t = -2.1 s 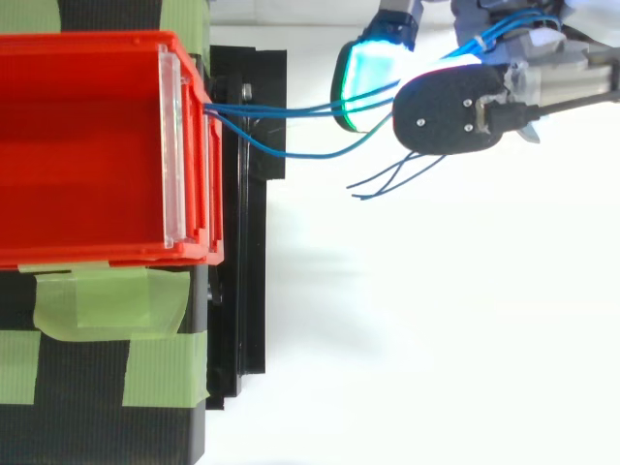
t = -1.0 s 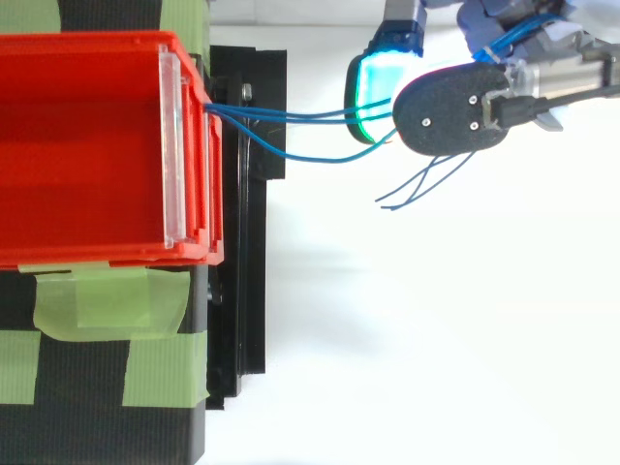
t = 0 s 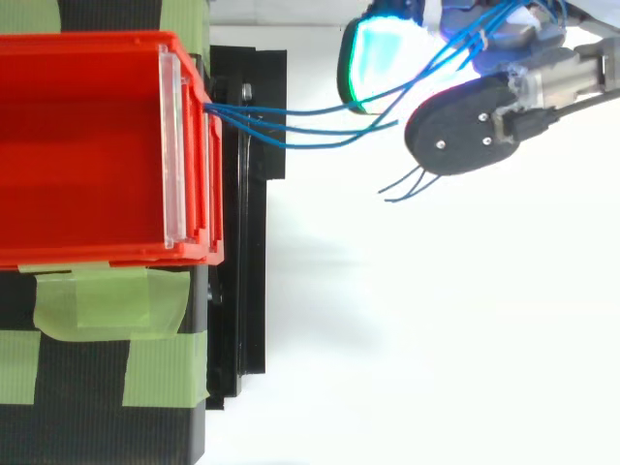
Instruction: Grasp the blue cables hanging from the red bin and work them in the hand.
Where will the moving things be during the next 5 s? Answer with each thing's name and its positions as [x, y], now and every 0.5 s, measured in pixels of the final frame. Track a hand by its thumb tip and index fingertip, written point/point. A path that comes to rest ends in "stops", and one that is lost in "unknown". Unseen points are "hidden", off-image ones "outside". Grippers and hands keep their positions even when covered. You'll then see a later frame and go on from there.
blue cable bundle: [393, 108] [395, 114] [391, 110] [391, 102] [394, 98] [396, 113] [395, 111] [393, 86] [395, 88] [394, 121] [397, 130]
robot hand: [412, 145]/[367, 107] [441, 165]/[379, 137] [404, 139]/[365, 126] [390, 123]/[354, 111] [390, 117]/[349, 104] [414, 143]/[370, 131] [414, 142]/[380, 138] [394, 108]/[355, 105] [403, 118]/[347, 99] [425, 188]/[362, 136] [437, 191]/[385, 160]

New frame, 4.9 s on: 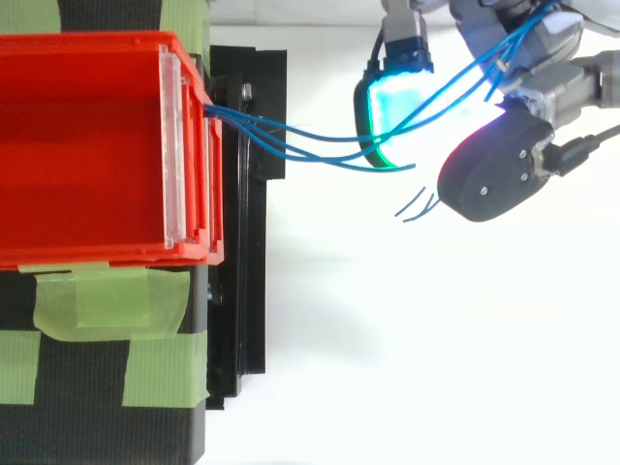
blue cable bundle: [397, 132] [394, 122] [394, 120] [396, 127] [396, 130] [394, 118] [396, 108] [397, 131] stops
robot hand: [446, 197]/[387, 163] [404, 168]/[375, 147] [403, 165]/[372, 141] [437, 183]/[386, 158] [408, 170]/[385, 158] [395, 166]/[370, 137] [409, 190]/[358, 117] [440, 202]/[380, 146] [409, 173]/[380, 149] [403, 168]/[381, 150] [404, 169]/[383, 152]

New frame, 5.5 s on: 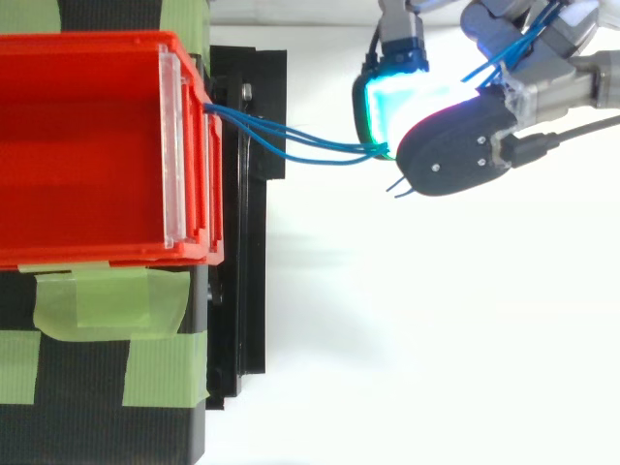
blue cable bundle: [397, 134] [395, 130] [393, 127] [393, 117] [395, 113] [399, 114] [407, 111] [417, 119] [411, 165] [403, 181] [401, 176]
robot hand: [404, 170]/[386, 153] [396, 172]/[366, 134] [390, 170]/[361, 126] [385, 154]/[354, 116] [389, 135]/[349, 115] [398, 117]/[349, 118] [402, 127]/[347, 119] [408, 170]/[346, 127] [454, 172]/[362, 158] [453, 196]/[367, 173] [444, 220]/[371, 177]

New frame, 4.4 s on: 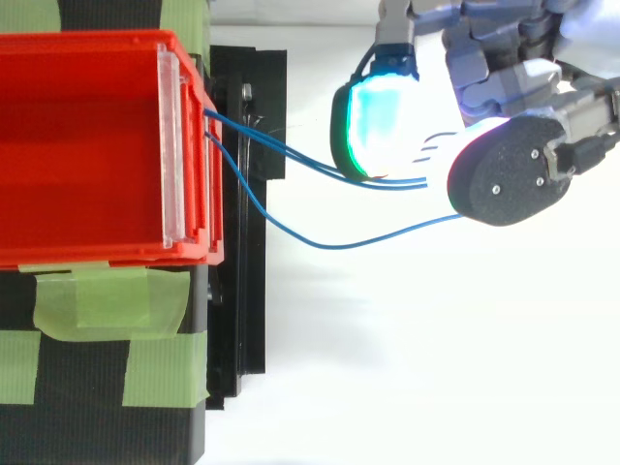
blue cable bundle: [403, 182] [401, 177] [399, 172] [403, 159] [406, 145] [409, 133] [407, 129] [407, 127] [407, 127] [411, 140] [410, 154]
robot hand: [455, 192]/[366, 172] [446, 215]/[370, 176] [436, 238]/[374, 180] [432, 239]/[375, 174] [429, 239]/[377, 167] [426, 239]/[377, 161] [424, 237]/[374, 154] [424, 240]/[373, 154] [423, 240]/[379, 157] [426, 252]/[403, 180] [418, 267]/[396, 194]

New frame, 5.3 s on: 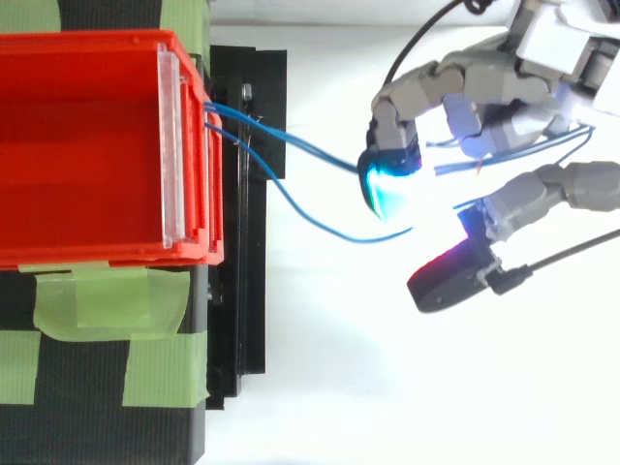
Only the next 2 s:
blue cable bundle: [409, 176] [400, 243] [385, 296] [380, 298] [380, 294]
robot hand: [415, 294]/[387, 215] [435, 369]/[389, 294] [447, 415]/[390, 343] stops

